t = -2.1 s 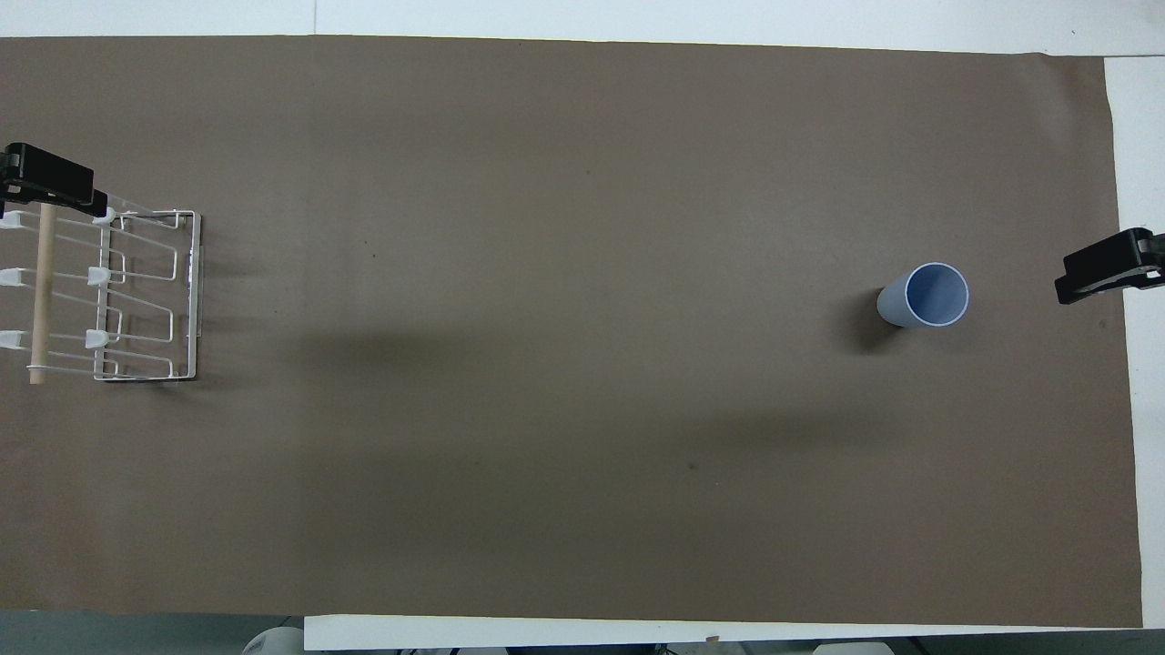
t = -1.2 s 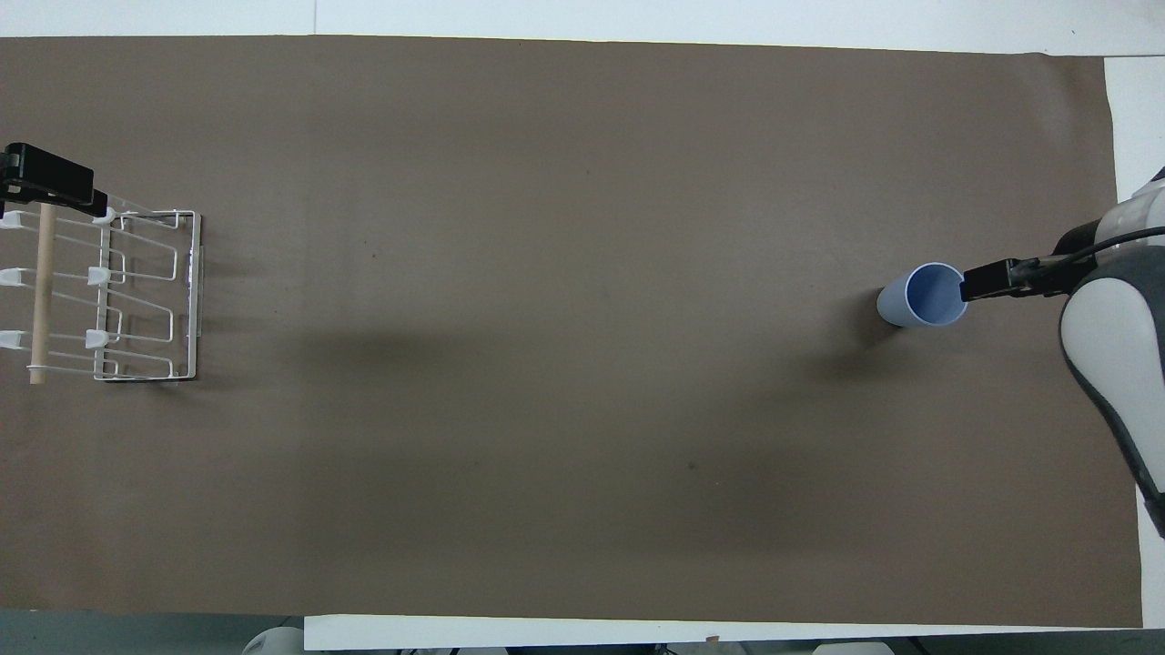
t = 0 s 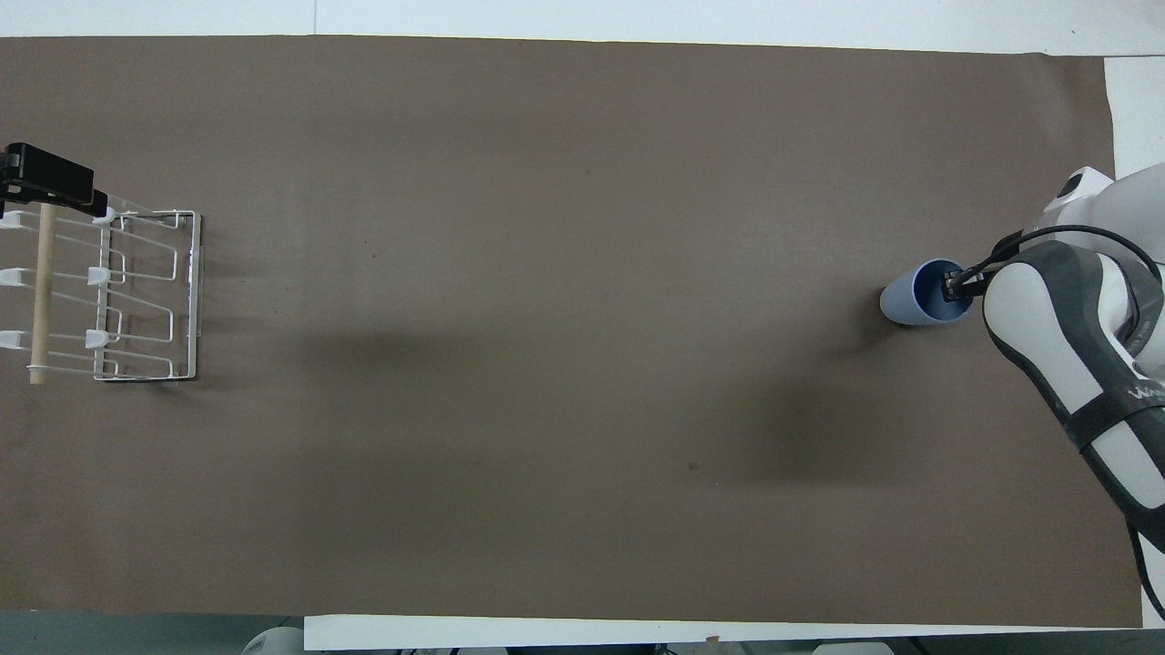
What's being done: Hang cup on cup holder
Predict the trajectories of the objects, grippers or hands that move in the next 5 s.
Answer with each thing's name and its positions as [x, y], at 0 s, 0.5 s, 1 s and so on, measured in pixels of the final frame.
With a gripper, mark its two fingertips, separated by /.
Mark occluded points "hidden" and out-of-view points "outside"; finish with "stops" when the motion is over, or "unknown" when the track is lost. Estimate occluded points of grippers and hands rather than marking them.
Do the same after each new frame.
blue plastic cup: [925, 293] [883, 278] [733, 246] [598, 240] [566, 238] [555, 243] [541, 252] stops
robot's left gripper: [92, 204]/outside [92, 204]/outside [92, 204]/outside [91, 208]/outside [88, 224]/outside [270, 219]/[201, 283] [401, 192]/[388, 286] [492, 221]/[487, 312] [534, 213]/[538, 304] [551, 222]/[557, 292] [549, 214]/[556, 285]
robot's right gripper: [948, 294]/[945, 294] [911, 280]/[908, 280] [751, 267]/[749, 265] [599, 271]/[597, 268] [598, 264]/[596, 261] [563, 275]/[561, 272] [565, 281]/[562, 279] [566, 283]/[563, 281] [566, 285]/[564, 282] [570, 280]/[567, 278] [576, 287]/[559, 269]

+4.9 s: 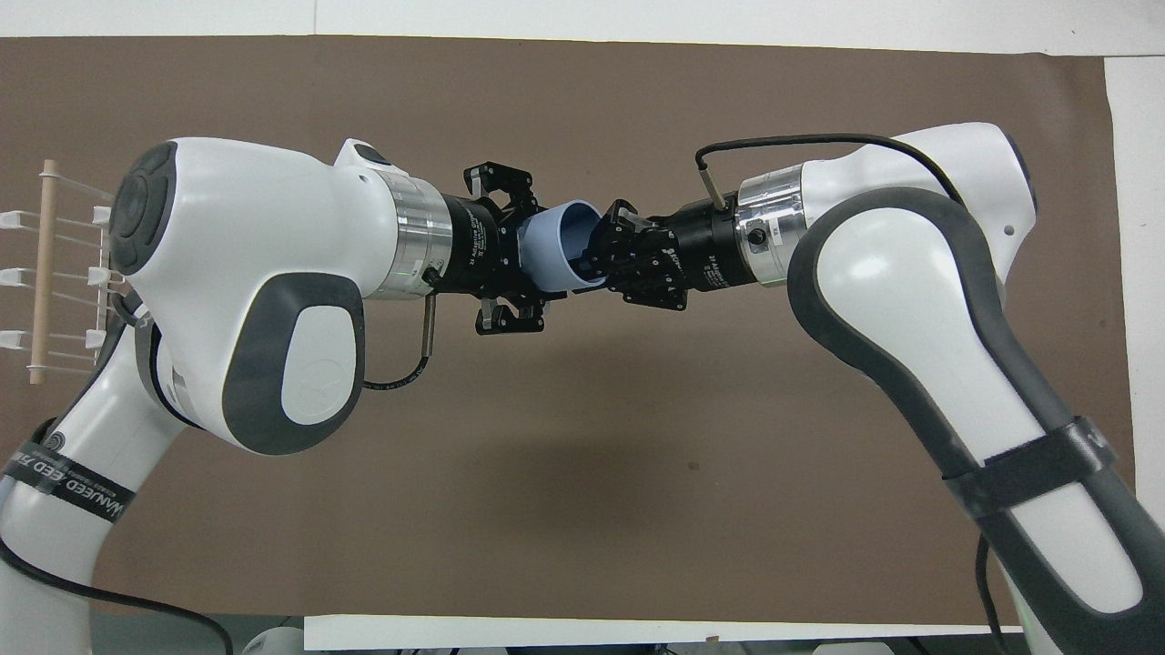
blue plastic cup: [544, 251] [515, 246] [370, 238] hidden hidden hidden hidden hidden hidden hidden [146, 226]
robot's left gripper: [551, 219]/[557, 289] [512, 214]/[516, 283] [268, 182]/[263, 248] outside [35, 133]/[0, 189] [47, 163]/[10, 218] [50, 155]/[13, 209] [60, 161]/[23, 212] [69, 165]/[33, 216] [75, 156]/[31, 221] [32, 123]/outside
robot's right gripper: [571, 281]/[565, 275] [684, 271]/[633, 233] [942, 259]/[865, 229] [1141, 283]/[1033, 265] [1138, 286]/[1032, 278] [1134, 296]/[1029, 290] [1149, 299]/[1044, 291] stops

